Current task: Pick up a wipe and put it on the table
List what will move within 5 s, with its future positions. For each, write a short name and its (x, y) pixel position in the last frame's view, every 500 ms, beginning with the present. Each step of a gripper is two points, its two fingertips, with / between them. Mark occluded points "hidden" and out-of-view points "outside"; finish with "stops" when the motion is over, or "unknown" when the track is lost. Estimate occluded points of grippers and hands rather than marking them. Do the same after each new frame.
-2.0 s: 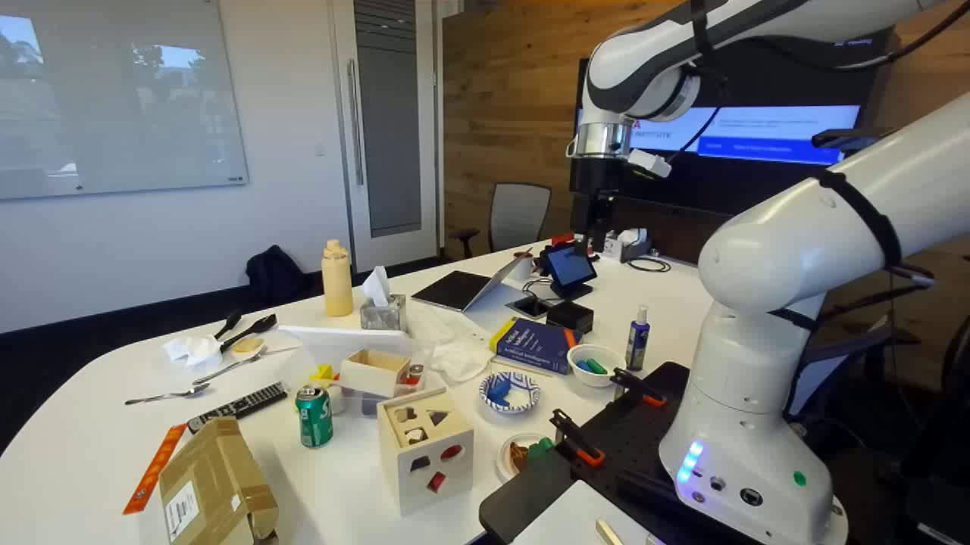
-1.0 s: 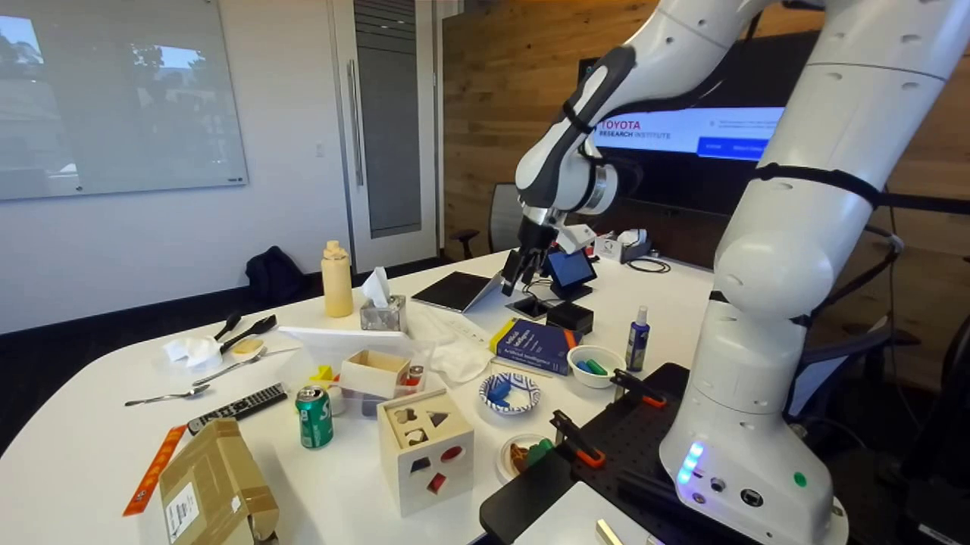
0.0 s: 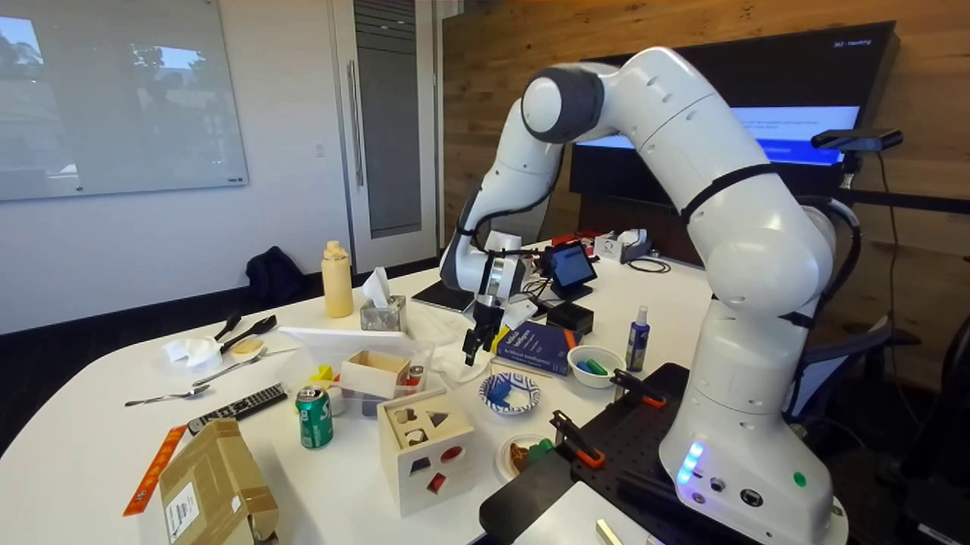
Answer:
white wipe: (452, 345) (449, 349) (449, 350) (449, 350) (449, 350) (451, 351) (453, 352) (458, 357) (467, 372) (465, 381) (456, 374)
gripper: (487, 349)/(471, 363) (471, 371)/(460, 384) (465, 371)/(461, 375) (463, 369)/(463, 369) (469, 368)/(469, 368) (474, 369)/(474, 369) (478, 366)/(478, 366) (490, 363)/(490, 363) (502, 377)/(502, 377) (491, 386)/(491, 386) (477, 372)/(477, 372)

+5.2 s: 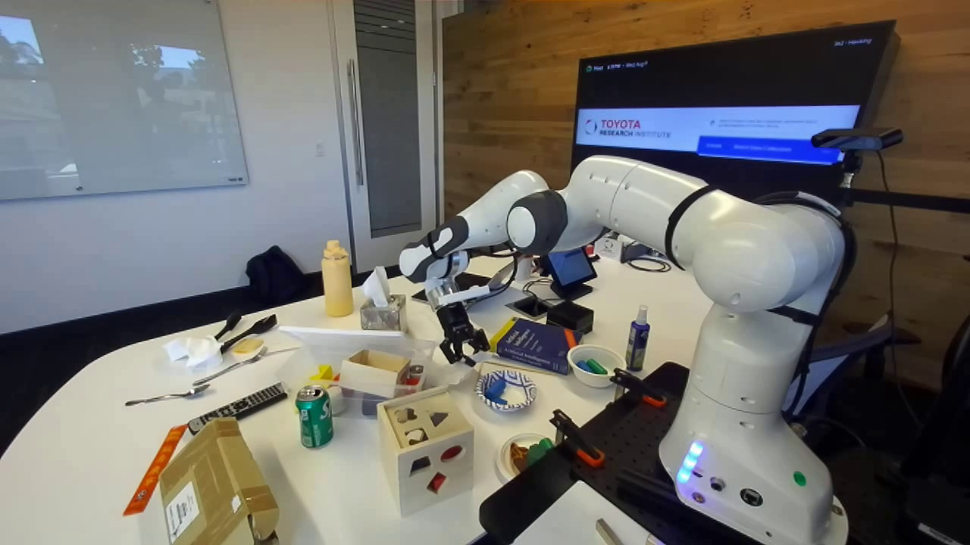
white wipe: (453, 371) (450, 372) (441, 365) (438, 356) (437, 348) (434, 343) stops
gripper: (475, 370)/(475, 370) (468, 374)/(468, 374) (457, 366)/(457, 366) (451, 354)/(451, 354) (448, 344)/(448, 344) (440, 339)/(440, 339) (435, 337)/(435, 337) (433, 338)/(433, 338) (430, 345)/(430, 345) (429, 347)/(427, 348) (436, 345)/(420, 353)

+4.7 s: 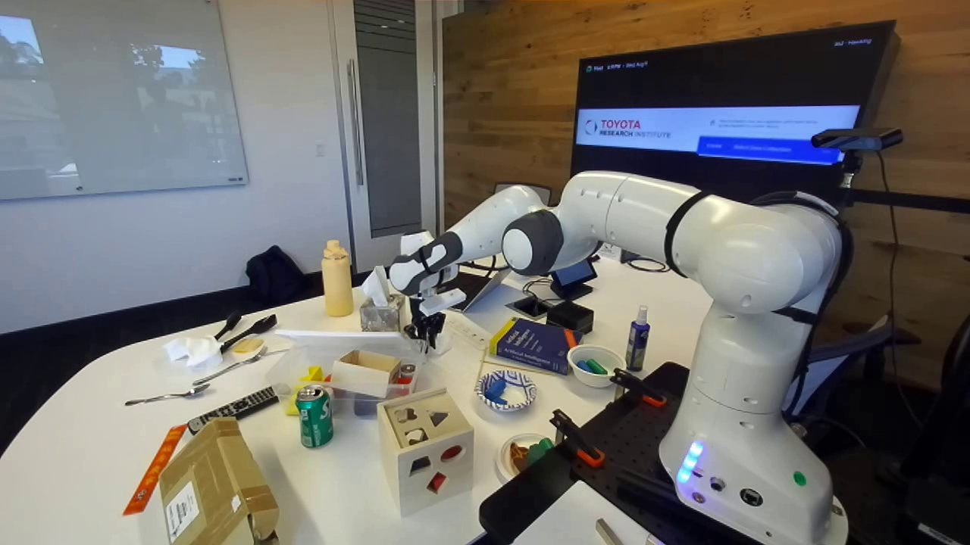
white wipe: (432, 342) (432, 342) (432, 342) (430, 342) (429, 342) (429, 342) (429, 342) (432, 345) (453, 354) (459, 368) (460, 380)
gripper: (432, 348)/(425, 351) (437, 343)/(418, 353) (438, 341)/(416, 352) (435, 341)/(413, 352) (434, 339)/(411, 351) (430, 342)/(413, 351) (424, 347)/(421, 349) (429, 347)/(429, 347) (456, 347)/(456, 348) (466, 363)/(466, 363) (465, 375)/(461, 375)

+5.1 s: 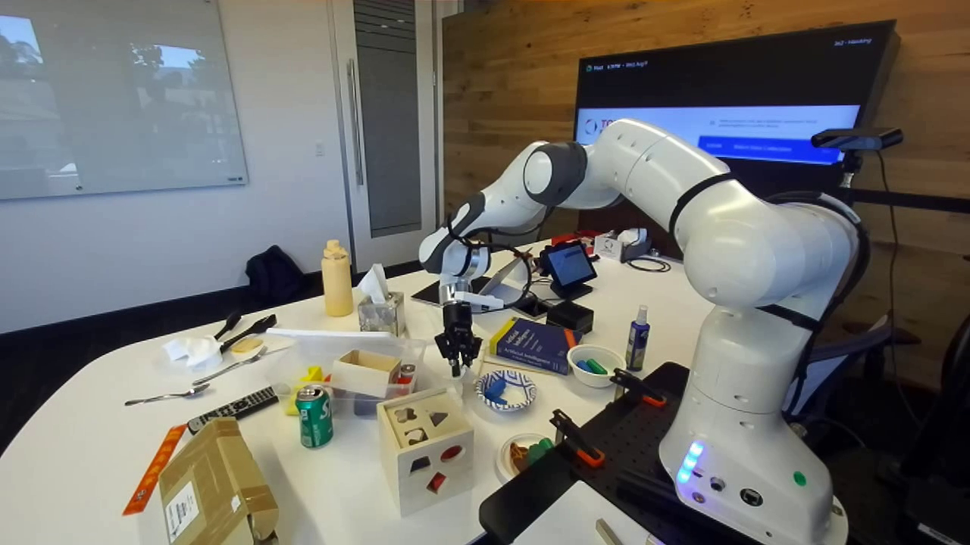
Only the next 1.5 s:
gripper: (466, 377)/(457, 376) (473, 377)/(449, 375) (471, 368)/(445, 366) (456, 338)/(430, 338)

